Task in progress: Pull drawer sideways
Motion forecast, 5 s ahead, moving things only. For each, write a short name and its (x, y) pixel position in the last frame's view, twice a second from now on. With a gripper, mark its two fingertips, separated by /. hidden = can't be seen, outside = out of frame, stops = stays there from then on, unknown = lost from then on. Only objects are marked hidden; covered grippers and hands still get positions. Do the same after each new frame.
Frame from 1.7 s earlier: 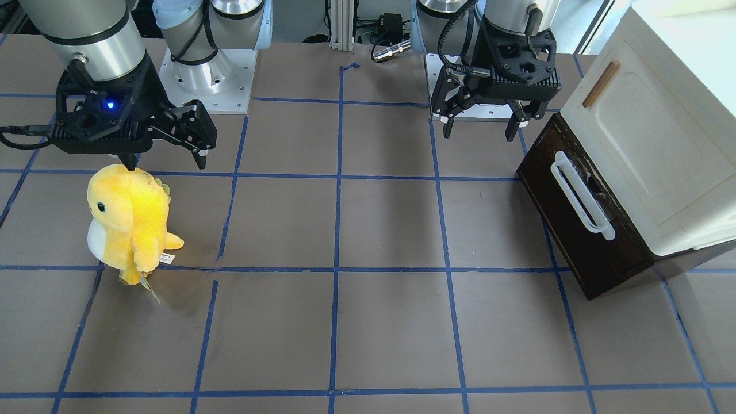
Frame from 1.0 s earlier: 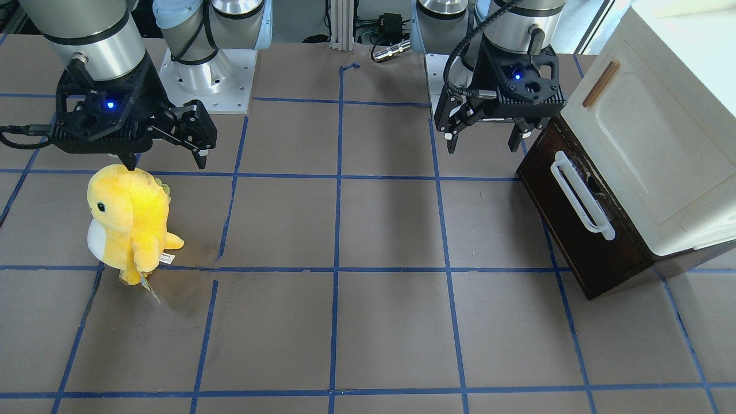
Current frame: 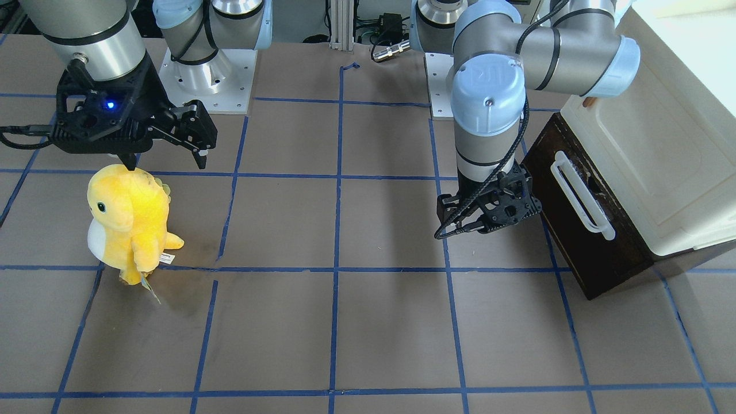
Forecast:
robot's left gripper: (507, 208)/(461, 226) (525, 205)/(485, 228) (548, 199)/(511, 222) (565, 200)/(529, 221) (579, 196)/(545, 214) (586, 196)/(553, 212) (592, 192)/(561, 206) (596, 189)/(565, 203) (594, 190)/(567, 202) stops

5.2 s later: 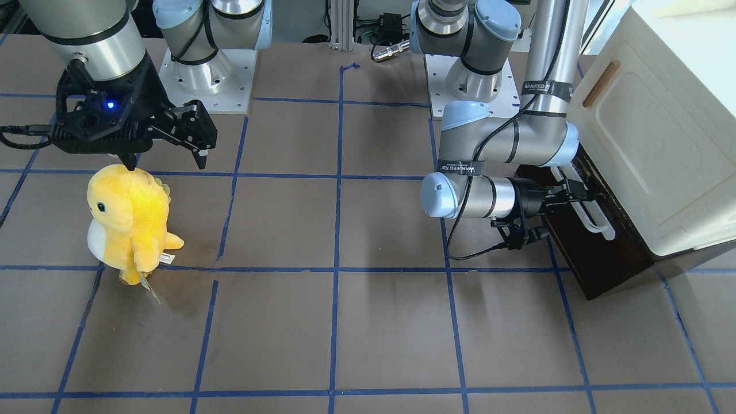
robot's left gripper: (592, 194)/(572, 203) (594, 195)/(575, 204) (592, 197)/(576, 204) (591, 197)/(577, 204) (590, 198)/(580, 203) (589, 199)/(580, 204) (588, 200)/(579, 205) (587, 201)/(577, 205) (578, 203)/(570, 207) stops

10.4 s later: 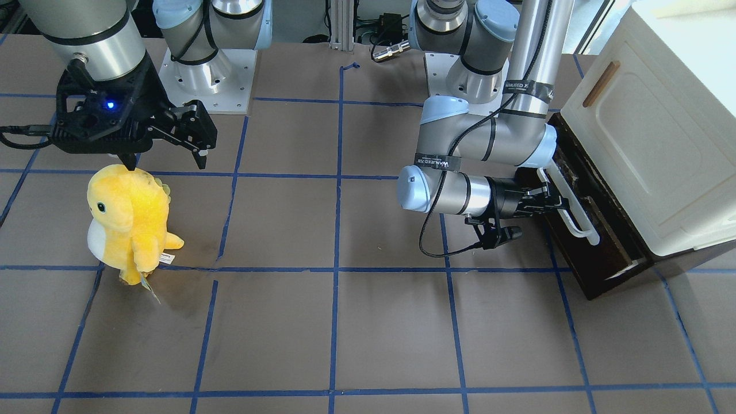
dark brown drawer with white handle: (628, 193) (620, 195) (611, 197) (602, 199) (594, 200) (591, 201) (587, 202) stops
robot's left gripper: (568, 203)/(561, 207) (560, 205)/(552, 209) (550, 206)/(543, 210) (537, 207)/(530, 211) (533, 208)/(526, 212) (530, 210)/(523, 213) (524, 210)/(517, 213) (528, 207)/(512, 215) (532, 205)/(513, 215) stops

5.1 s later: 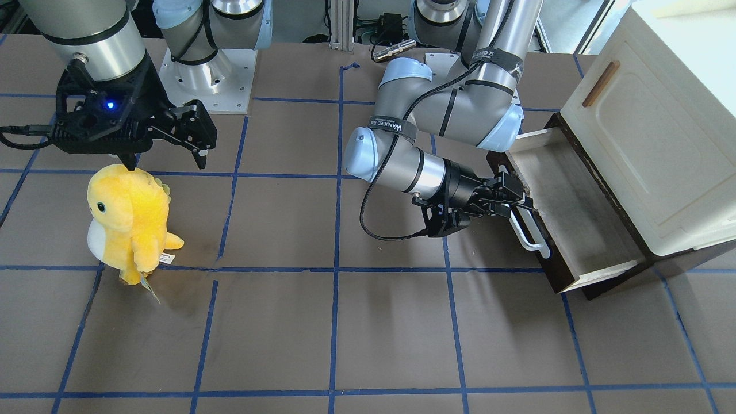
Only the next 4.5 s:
robot's left gripper: (532, 204)/(512, 213) (528, 209)/(507, 217) (530, 209)/(509, 217) (531, 209)/(510, 217) (532, 208)/(511, 216) (534, 206)/(511, 215) (531, 202)/(505, 211) (498, 188)/(454, 200) (493, 153)/(440, 162) (505, 131)/(451, 137)

